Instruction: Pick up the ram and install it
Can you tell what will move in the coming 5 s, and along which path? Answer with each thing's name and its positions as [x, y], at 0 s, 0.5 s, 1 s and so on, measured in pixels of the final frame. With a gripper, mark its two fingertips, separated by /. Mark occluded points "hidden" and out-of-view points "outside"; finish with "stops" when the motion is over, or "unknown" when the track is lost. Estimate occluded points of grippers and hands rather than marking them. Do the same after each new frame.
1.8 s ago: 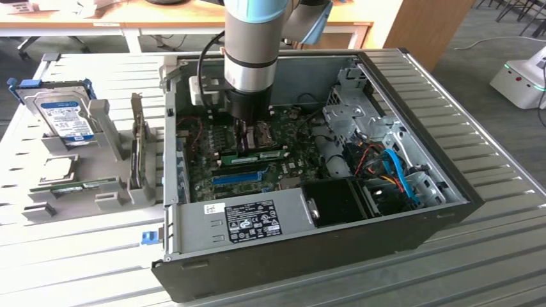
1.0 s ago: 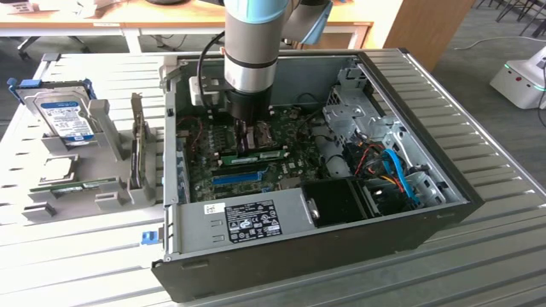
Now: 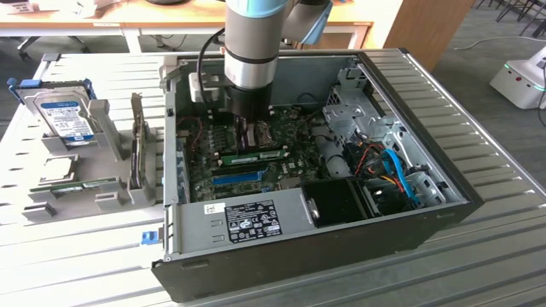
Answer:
black robot gripper: [241, 153]/[241, 150] [241, 150]/[241, 147] [240, 147]/[240, 144] [240, 143]/[240, 141] [240, 139]/[240, 136] [240, 135]/[240, 132] [239, 131]/[239, 128] [239, 127]/[239, 125] [238, 124]/[238, 121] [238, 121]/[238, 118] [238, 118]/[238, 115]

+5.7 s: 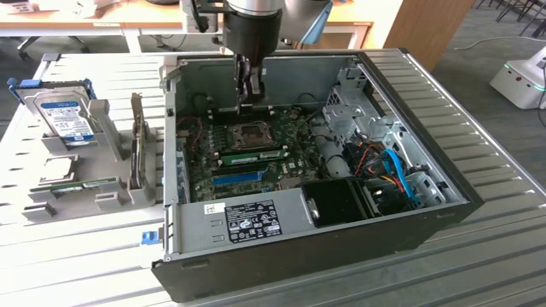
black robot gripper: [239, 114]/[239, 112] [241, 113]/[241, 111] [243, 112]/[243, 110] [245, 112]/[245, 109] [248, 111]/[248, 108] [253, 111]/[253, 108] [258, 111]/[258, 108] [261, 111]/[261, 108] stops

